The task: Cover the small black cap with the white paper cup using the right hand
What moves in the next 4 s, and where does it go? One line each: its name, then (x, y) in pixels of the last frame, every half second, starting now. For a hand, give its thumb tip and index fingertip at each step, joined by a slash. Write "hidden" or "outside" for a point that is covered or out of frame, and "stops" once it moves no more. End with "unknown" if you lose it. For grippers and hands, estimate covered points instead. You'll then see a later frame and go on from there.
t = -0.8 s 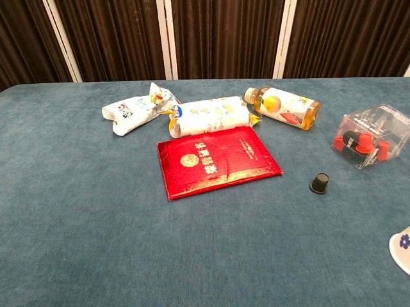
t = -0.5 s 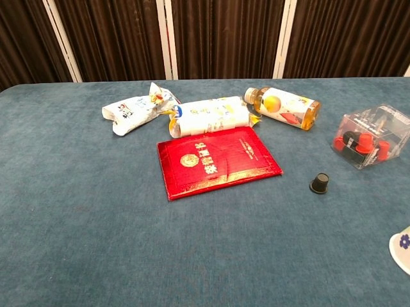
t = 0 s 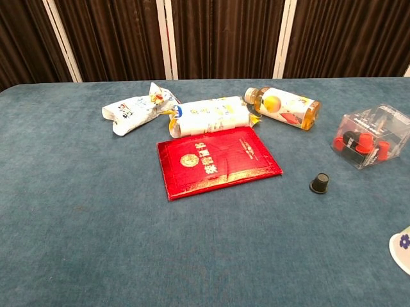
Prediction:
white paper cup with flower print: (402, 249) (402, 249) (403, 250) (406, 255) (396, 214) (364, 178) (338, 171) (330, 177) (329, 177)
right robot hand, black and white: outside outside outside outside (409, 203)/(389, 177) (376, 183)/(356, 161) (344, 176)/(326, 157) (356, 174)/(323, 129) outside

